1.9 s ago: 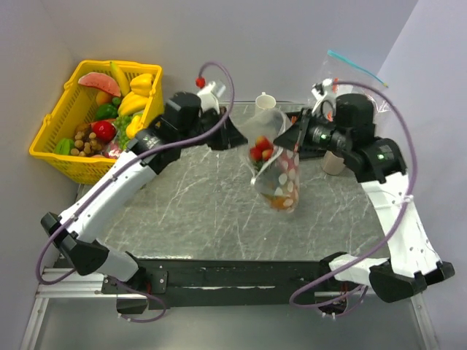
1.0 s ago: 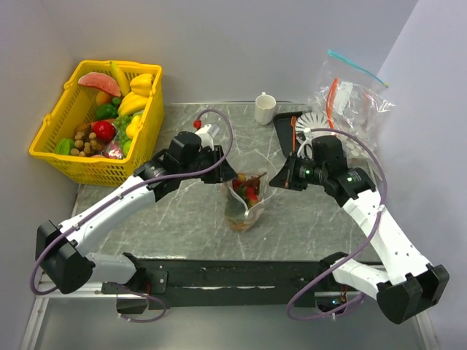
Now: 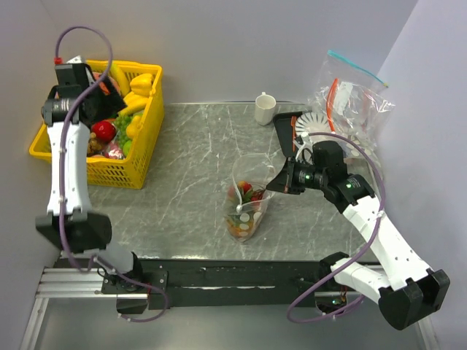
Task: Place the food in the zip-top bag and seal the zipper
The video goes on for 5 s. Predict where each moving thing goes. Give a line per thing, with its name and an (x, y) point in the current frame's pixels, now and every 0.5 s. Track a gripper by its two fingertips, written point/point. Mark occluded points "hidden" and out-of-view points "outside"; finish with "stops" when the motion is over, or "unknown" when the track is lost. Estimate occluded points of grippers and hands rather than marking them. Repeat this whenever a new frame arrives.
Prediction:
polka-dot zip-top bag: (248, 197) (248, 197) (249, 197) (248, 198) (247, 197) (249, 198) (250, 198) (250, 198) (251, 200) (255, 200) (256, 207)
red toy apple: (104, 131) (104, 131) hidden hidden (104, 131) (104, 131) (105, 129) (95, 103) (143, 103) (221, 145) (254, 170)
toy pineapple: (240, 221) (240, 221) (239, 222) (239, 222) (239, 222) (241, 223) (242, 223) (245, 225) (246, 226) (248, 226) (251, 226)
bunch of small red toy fruits: (247, 194) (247, 194) (247, 194) (247, 195) (247, 194) (252, 198) (253, 199) (254, 200) (255, 201) (257, 201) (259, 202)
robot's left gripper: (100, 117)/(123, 105) (98, 127)/(119, 113) (125, 151)/(141, 137) (129, 149)/(134, 143) (88, 121)/(102, 103) (89, 130)/(106, 114) (103, 136)/(117, 125) (83, 109)/(100, 97) (138, 109)/(152, 100) (218, 151)/(231, 152) (252, 177)/(269, 179)

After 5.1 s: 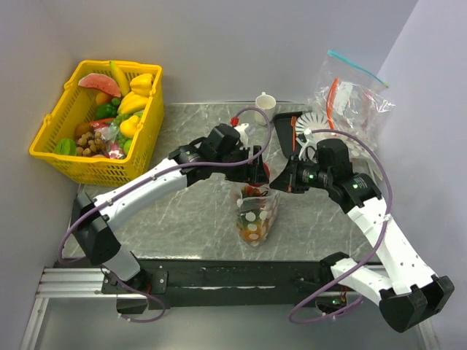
polka-dot zip-top bag: (256, 209) (259, 212) (258, 208) (258, 206) (255, 200) (256, 193) (255, 199) (253, 196) (251, 211) (251, 209) (252, 214)
red toy apple: (258, 174) (262, 187) (248, 184) (242, 182) (254, 185) (260, 187) (250, 188) (251, 181) (263, 198) (264, 188) (264, 194)
toy pineapple: (251, 226) (253, 227) (253, 227) (252, 227) (248, 221) (252, 216) (252, 225) (250, 218) (240, 221) (243, 218) (244, 223)
bunch of small red toy fruits: (260, 202) (265, 206) (266, 206) (265, 206) (261, 203) (252, 195) (254, 203) (255, 198) (259, 208) stops
robot's left gripper: (250, 179)/(268, 181) (246, 176)/(270, 180) (226, 163)/(251, 166) (228, 168)/(230, 168) (244, 172)/(244, 172) (236, 181)/(236, 181) (240, 181)/(240, 181) (242, 175)/(242, 175) (260, 181)/(260, 181) stops
robot's right gripper: (271, 185)/(271, 185) (271, 186)/(271, 186) (269, 187)/(269, 187) (269, 187)/(269, 187) (273, 188)/(273, 188) (276, 181)/(276, 181) (272, 188)/(272, 188) (268, 186)/(268, 186) (253, 189)/(253, 189) (257, 189)/(258, 190) (257, 192)/(267, 194)

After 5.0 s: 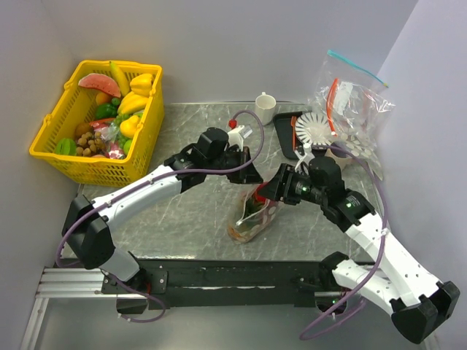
polka-dot zip-top bag: (252, 214) (254, 215) (256, 215) (257, 215) (258, 215) (260, 214) (261, 214) (261, 215) (261, 222) (256, 235) (253, 239)
red toy apple: (264, 195) (266, 196) (269, 199) (271, 200) (271, 201) (270, 200) (269, 200) (269, 201) (270, 208) (268, 220) (268, 228)
toy pineapple: (244, 223) (244, 223) (244, 224) (244, 224) (245, 224) (247, 224) (247, 225) (248, 226) (246, 233) (240, 247) (236, 250)
bunch of small red toy fruits: (261, 210) (260, 209) (256, 205) (255, 203) (255, 203) (253, 200) (252, 200) (253, 201) (253, 203) hidden hidden
robot's left gripper: (262, 181)/(262, 181) (266, 184)/(266, 184) (271, 191)/(271, 191) (267, 186)/(277, 192) (241, 177)/(260, 191) (230, 206)/(242, 227) (241, 221)/(249, 241) (248, 220)/(250, 223) (249, 230)/(249, 230) (242, 237)/(242, 237) (239, 239)/(239, 240)
robot's right gripper: (258, 191)/(268, 194) (268, 175)/(282, 187) (272, 172)/(283, 186) (278, 181)/(278, 181) (278, 181)/(278, 181) (278, 181)/(278, 181) (277, 181)/(277, 181) (278, 181)/(278, 181) (259, 178)/(274, 176) (238, 216)/(243, 197) (229, 232)/(231, 213)

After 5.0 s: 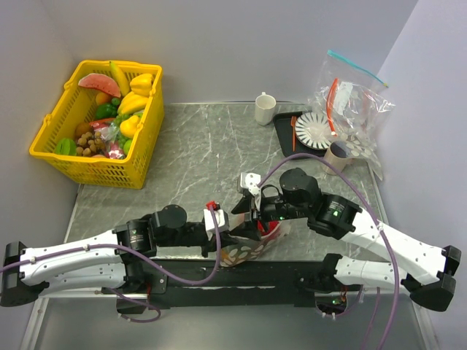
polka-dot zip-top bag: (253, 239) (252, 239) (251, 239) (249, 239) (247, 239) (230, 239) (216, 225) (216, 222) (225, 206) (237, 189) (241, 200)
red toy apple: (269, 228) (269, 230) (269, 232) (268, 234) (265, 235) (243, 243) (226, 229) (225, 224) (235, 204) (245, 188) (249, 204)
toy pineapple: (236, 250) (235, 250) (233, 249) (231, 248) (229, 246) (211, 241) (195, 222) (194, 222) (208, 211) (218, 191) (221, 198)
robot's left gripper: (238, 240)/(238, 240) (238, 239)/(239, 240) (239, 236)/(239, 236) (236, 232)/(238, 238) (233, 230)/(233, 230) (204, 207)/(204, 207) (175, 191)/(175, 191) (175, 191)/(175, 191) (188, 178)/(188, 178) (197, 168)/(200, 169) (175, 157)/(201, 164)
robot's right gripper: (229, 232)/(231, 213) (232, 235)/(233, 215) (232, 236)/(232, 224) (232, 228)/(232, 228) (232, 228)/(232, 228) (239, 222)/(239, 222) (254, 226)/(254, 226) (259, 223)/(259, 223) (268, 183)/(268, 183) (270, 169)/(273, 168) (277, 164)/(301, 164)

